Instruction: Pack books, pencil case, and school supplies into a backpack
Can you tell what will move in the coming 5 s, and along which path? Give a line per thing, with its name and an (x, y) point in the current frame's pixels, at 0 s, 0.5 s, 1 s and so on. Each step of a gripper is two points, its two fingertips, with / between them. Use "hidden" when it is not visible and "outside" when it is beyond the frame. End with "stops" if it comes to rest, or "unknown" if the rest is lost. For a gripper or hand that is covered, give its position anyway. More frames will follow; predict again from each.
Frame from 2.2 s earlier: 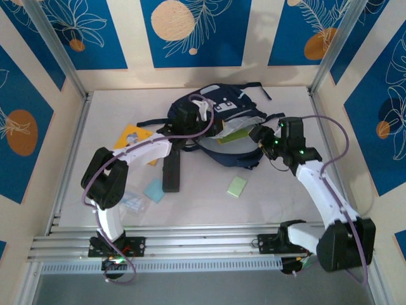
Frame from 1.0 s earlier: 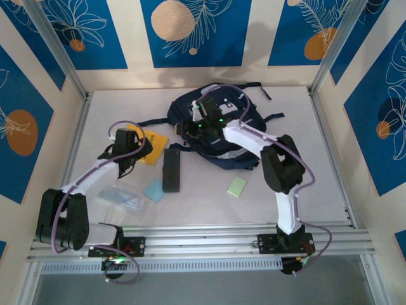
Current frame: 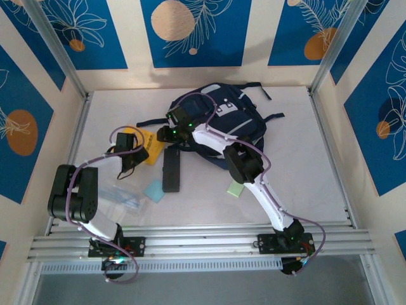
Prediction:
yellow book: (138, 145) (134, 146) (131, 146) (148, 138) (159, 134) (164, 132) (165, 130) (165, 121) (166, 109) (176, 112) (218, 111)
left gripper: (147, 153)/(140, 161) (147, 153)/(140, 161) (147, 153)/(140, 161) (151, 146)/(145, 155) (158, 139)/(153, 149) (162, 136)/(159, 142) (160, 134)/(158, 137) (160, 125)/(159, 128) (162, 115)/(160, 118) (167, 119)/(165, 127) (194, 123)/(192, 134)
right gripper: (158, 134)/(162, 140) (155, 135)/(159, 140) (157, 135)/(159, 138) (169, 127)/(172, 131) (181, 122)/(185, 130) (187, 121)/(192, 131) (187, 119)/(195, 131) (181, 122)/(190, 137) (175, 127)/(179, 142) (189, 127)/(190, 131) (227, 125)/(228, 129)

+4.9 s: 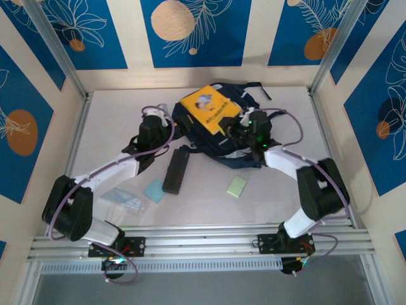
yellow book: (210, 109) (248, 119) (286, 129) (278, 131) (258, 131) (239, 132) (227, 125) (225, 123) hidden hidden hidden
left gripper: (190, 119)/(187, 131) (212, 138)/(210, 145) (235, 156)/(233, 160) (237, 151)/(235, 154) (234, 140)/(232, 143) (230, 129)/(228, 132) (229, 128)/(227, 132) (229, 128)/(227, 132) (224, 132)/(221, 140) (208, 134)/(205, 145) (189, 131)/(187, 142)
right gripper: (220, 123)/(221, 127) (253, 133)/(255, 136) (286, 142)/(288, 145) (280, 144)/(281, 147) (263, 144)/(265, 148) (246, 145)/(248, 148) (234, 135)/(236, 138) (240, 130)/(245, 141) (238, 137)/(247, 149) (224, 144)/(234, 155) (202, 148)/(210, 157)

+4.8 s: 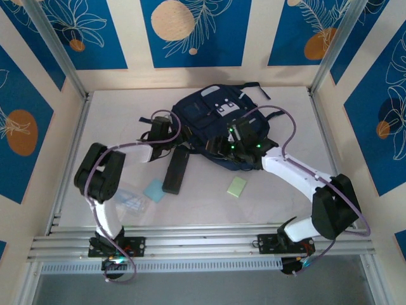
left gripper: (190, 131)/(187, 144) (188, 130)/(187, 140) (188, 131)/(186, 137) (188, 132)/(186, 135) (189, 132)/(188, 135) (191, 132)/(189, 135) (192, 130)/(190, 134) (196, 125)/(193, 133) (205, 145)/(199, 153) (204, 151)/(202, 154) (199, 145)/(196, 150)
right gripper: (207, 146)/(215, 156) (195, 151)/(202, 159) (188, 152)/(193, 157) (183, 152)/(187, 156) (187, 152)/(190, 156) (197, 157)/(199, 160) (214, 165)/(216, 169) (221, 161)/(224, 169) (209, 159)/(212, 166) (224, 166)/(227, 170) (233, 163)/(236, 167)

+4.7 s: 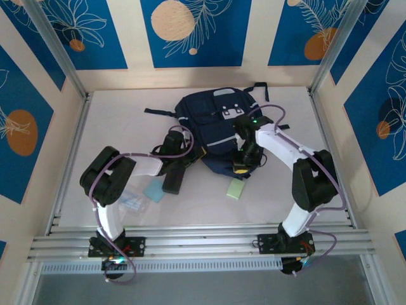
navy backpack: (221, 129) (215, 126) (209, 123) stops
left gripper: (204, 151)/(202, 154) (195, 141)/(191, 148) (185, 132)/(180, 141) (212, 151)/(198, 163) (204, 155)/(202, 159) (202, 154)/(200, 158) (201, 154)/(199, 158) (199, 154)/(197, 158) (197, 151)/(193, 157) (195, 146)/(190, 155) (201, 145)/(191, 158)
right gripper: (235, 168)/(237, 171) (232, 160)/(234, 164) (230, 153)/(232, 157) (230, 156)/(232, 160) (232, 157)/(235, 159) (232, 156)/(239, 160) (235, 153)/(243, 157) (239, 153)/(243, 156) (235, 155)/(239, 157) (229, 157)/(234, 159) (226, 158)/(232, 161)

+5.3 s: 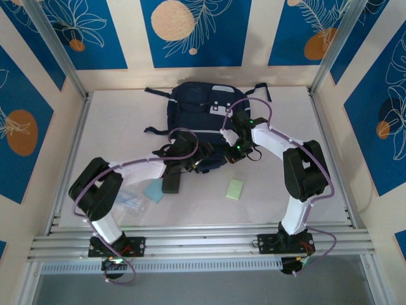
navy backpack: (207, 124) (208, 123) (208, 125) (207, 126) (207, 128) (207, 129) (207, 130) (217, 128) (220, 123) (221, 118) (223, 119)
left gripper: (211, 147)/(197, 165) (206, 154)/(200, 164) (204, 155)/(199, 162) (201, 156)/(198, 161) (201, 158)/(198, 162) (203, 162)/(200, 165) (201, 164)/(199, 167) (199, 153)/(196, 156) (192, 134)/(188, 140) (187, 124)/(182, 133) (195, 137)/(185, 149)
right gripper: (226, 158)/(232, 161) (234, 157)/(237, 159) (239, 146)/(242, 149) (245, 136)/(247, 139) (245, 129)/(248, 132) (238, 126)/(242, 130) (237, 118)/(239, 121) (242, 140)/(245, 143) (240, 139)/(245, 143) (235, 132)/(242, 137) (223, 135)/(234, 139)

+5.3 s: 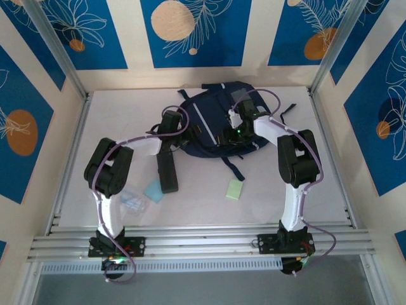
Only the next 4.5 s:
navy backpack: (225, 120) (224, 120) (224, 119) (222, 119) (210, 119) (207, 121) stops
left gripper: (199, 129)/(188, 142) (208, 134)/(200, 144) (218, 138)/(211, 146) (226, 142)/(220, 148) (228, 145)/(217, 151) (217, 151)/(208, 152) (218, 148)/(204, 149) (216, 146)/(203, 146) (215, 150)/(203, 149) (216, 151)/(202, 150)
right gripper: (218, 140)/(231, 142) (231, 139)/(244, 145) (245, 138)/(256, 148) (253, 139)/(262, 150) (239, 147)/(243, 153) stops

